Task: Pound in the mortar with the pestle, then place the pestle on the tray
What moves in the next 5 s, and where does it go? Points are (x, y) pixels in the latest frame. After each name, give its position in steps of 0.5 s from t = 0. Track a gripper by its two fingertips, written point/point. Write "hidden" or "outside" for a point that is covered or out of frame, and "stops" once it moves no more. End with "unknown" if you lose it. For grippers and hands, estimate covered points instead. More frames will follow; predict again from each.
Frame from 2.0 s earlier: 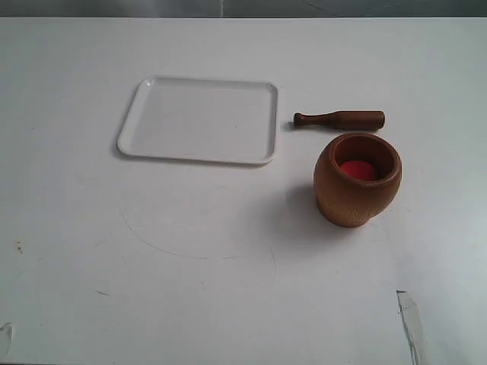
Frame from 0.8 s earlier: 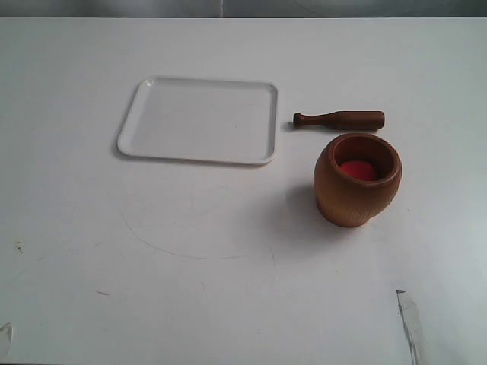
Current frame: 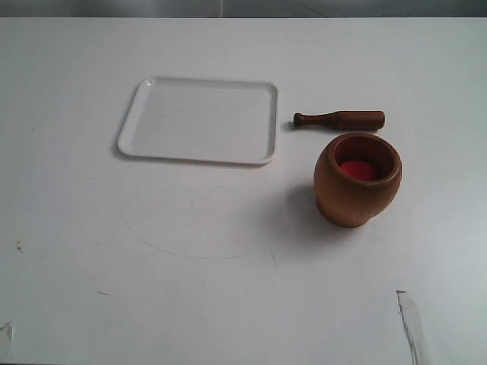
brown wooden pestle: (339, 120) (339, 120) (339, 120) (339, 120) (339, 120) (339, 120) (339, 120) (341, 121) (335, 87) (393, 2) (403, 15)
robot's right gripper: outside outside outside (350, 43)/(350, 43) (323, 108)/(324, 103) (302, 116)/(305, 88) (308, 137)/(311, 111) (316, 128)/(318, 118) (309, 87)/(313, 76) outside outside

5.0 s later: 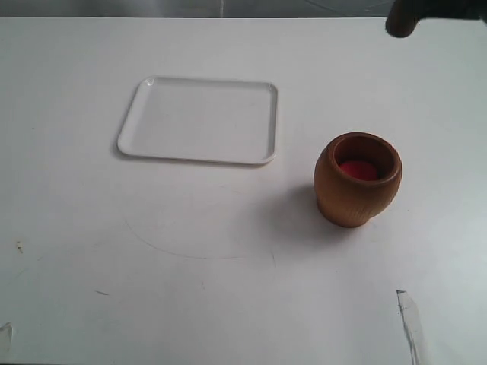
brown wooden pestle: (403, 15) (398, 65) (392, 108) (385, 118) (378, 127) (371, 130) (364, 134) (399, 52) (356, 137) (403, 79) (411, 67)
robot's right gripper: outside (384, 26)/(403, 17) (387, 79)/(405, 68) (360, 116)/(375, 108) (383, 79)/(401, 70) (422, 29)/(444, 18) (352, 123)/(367, 114) outside (340, 123)/(354, 113) (372, 75)/(390, 64) outside

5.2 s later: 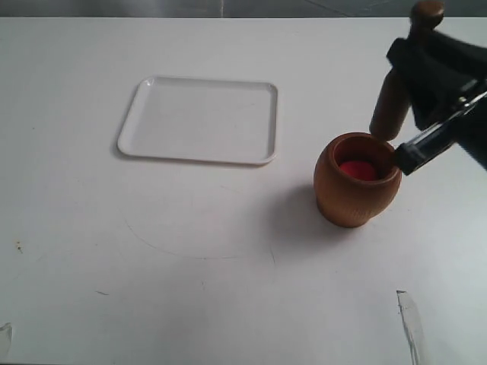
brown wooden pestle: (403, 74) (367, 125) (376, 86) (315, 29) (209, 66) (218, 110) (219, 122) (204, 131) (196, 141) (195, 146) (195, 147)
robot's right gripper: (393, 45)/(413, 32) (341, 125)/(355, 115) (402, 30)/(423, 20) outside (178, 40)/(192, 34) (206, 102)/(218, 96) (195, 100)/(211, 92) (193, 50)/(196, 48) outside outside (485, 63)/(485, 63)

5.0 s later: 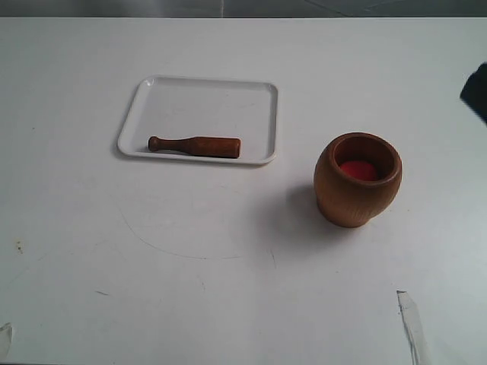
robot's right gripper: (485, 63)/(485, 63) (445, 127)/(445, 127) (458, 116)/(458, 116) (480, 180)/(480, 180) outside outside outside outside stops

